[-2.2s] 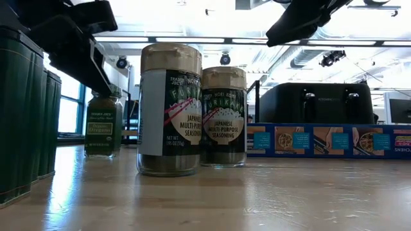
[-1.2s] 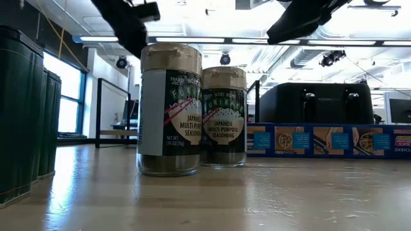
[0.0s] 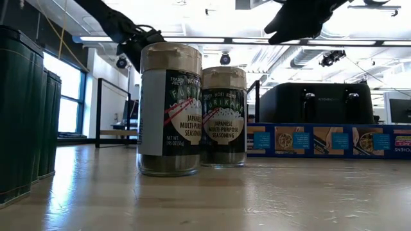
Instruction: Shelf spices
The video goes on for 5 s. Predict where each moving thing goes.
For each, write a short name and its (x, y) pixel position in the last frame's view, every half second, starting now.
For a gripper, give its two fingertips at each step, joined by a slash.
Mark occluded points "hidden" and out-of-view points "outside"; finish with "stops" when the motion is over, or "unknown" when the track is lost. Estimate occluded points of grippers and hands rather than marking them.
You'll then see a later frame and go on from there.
furikake seasoning jar: (223, 117) (223, 117) (223, 117) (223, 117) (223, 117) (223, 117) (223, 117) (232, 117) (239, 117) stops
robot's left gripper: (171, 103)/(172, 104) (176, 100)/(176, 102) (177, 86)/(177, 87) (151, 66)/(149, 61) (138, 92)/(133, 82) (147, 108)/(137, 99) (161, 95)/(154, 85) (179, 95)/(175, 88) (179, 91)/(176, 85) (170, 62)/(172, 58) (174, 87)/(176, 87)

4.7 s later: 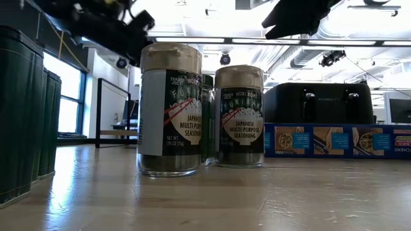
robot's left gripper: (174, 70)/(176, 69) (174, 92)/(177, 92) (172, 93)/(176, 93) (169, 74)/(171, 73) (171, 99)/(171, 99) (175, 112)/(175, 112) (167, 120)/(167, 120) (166, 120)/(166, 120) (170, 116)/(170, 116) (173, 92)/(173, 92) (181, 47)/(181, 47)

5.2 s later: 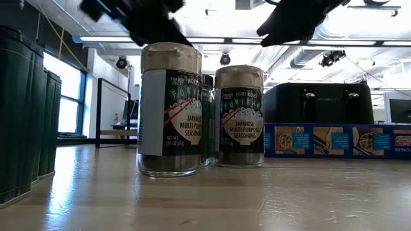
green-lidded herb jar: (198, 120) (196, 119) (189, 146) (187, 146) (187, 146) (187, 146) (183, 145) (170, 144) (156, 143) (149, 143) (147, 143)
robot's left gripper: (193, 51)/(193, 51) (196, 81)/(196, 81) (186, 85)/(186, 85) (183, 96)/(179, 95) (159, 104)/(154, 102) (159, 91)/(162, 88) (139, 102)/(142, 101) (120, 97)/(122, 95) (135, 106)/(130, 107) (136, 117)/(121, 120) (139, 132)/(118, 137)
robot's right gripper: (257, 35)/(260, 45) (258, 36)/(262, 47) (260, 38)/(263, 48) (261, 40)/(264, 49) (221, 18)/(221, 33) (199, 98)/(206, 107) (182, 131)/(191, 137) (155, 99)/(164, 103) (217, 102)/(219, 93) (242, 90)/(242, 79) (239, 91)/(240, 80)

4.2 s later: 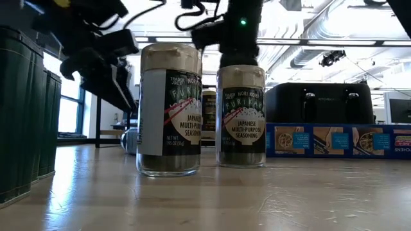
green-lidded herb jar: (150, 142) (148, 143) (147, 143) (142, 143) (128, 144) (120, 144) (120, 144) hidden hidden hidden hidden
furikake seasoning jar: (170, 110) (170, 110) (170, 110) (170, 110) (170, 110) (170, 110) (171, 109) (179, 108) (186, 107) stops
robot's left gripper: (136, 110)/(128, 111) (146, 121)/(130, 125) (143, 144)/(121, 151) (131, 147)/(117, 150) (125, 89)/(125, 89) (109, 74)/(109, 74) (93, 98)/(93, 98) (86, 110)/(86, 110) stops
robot's right gripper: (231, 100)/(232, 89) (240, 90)/(240, 79) (238, 90)/(239, 79) (237, 86)/(238, 74) (254, 94)/(256, 83) (163, 59)/(171, 71) (139, 95)/(152, 102) (137, 130)/(152, 129) (164, 106)/(169, 103) (180, 135)/(173, 129) (173, 147)/(170, 142)

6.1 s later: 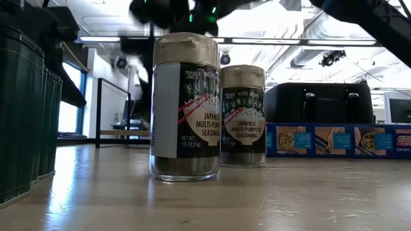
green-lidded herb jar: (164, 118) (124, 123) (133, 126) (134, 137) (132, 141) (132, 141) (133, 141) (133, 141) (137, 141) (148, 126) (166, 89)
robot's left gripper: (83, 104)/(83, 104) (61, 62)/(61, 62) (67, 45)/(67, 45) (66, 46)/(66, 46) (68, 74)/(68, 69) (88, 131)/(76, 134) (108, 140)/(97, 144) (119, 139)/(105, 143) (125, 145)/(113, 148) (137, 128)/(128, 129) (148, 76)/(146, 77)
robot's right gripper: (136, 121)/(138, 118) (86, 101)/(93, 106) (110, 90)/(119, 97) (120, 77)/(132, 87) (215, 43)/(218, 43) (252, 25)/(254, 29) (254, 28)/(260, 33) (254, 28)/(261, 33) (254, 28)/(261, 33) (258, 20)/(264, 26) outside/(259, 9)

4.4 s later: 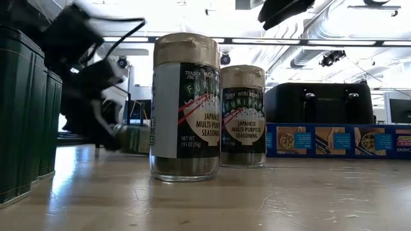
green-lidded herb jar: (142, 139) (166, 89) hidden hidden hidden hidden hidden hidden hidden hidden hidden
robot's left gripper: (129, 144)/(120, 146) (149, 75)/(146, 75) (155, 91)/(152, 93) (157, 95)/(153, 97) (161, 92)/(157, 97) (151, 87)/(147, 92) (145, 69)/(152, 68) (145, 96)/(158, 93) (153, 93)/(168, 94) (155, 94)/(168, 94) (143, 83)/(153, 84)
robot's right gripper: (258, 23)/(263, 29) (251, 5)/(259, 13) outside/(264, 0) outside outside outside outside outside outside outside outside

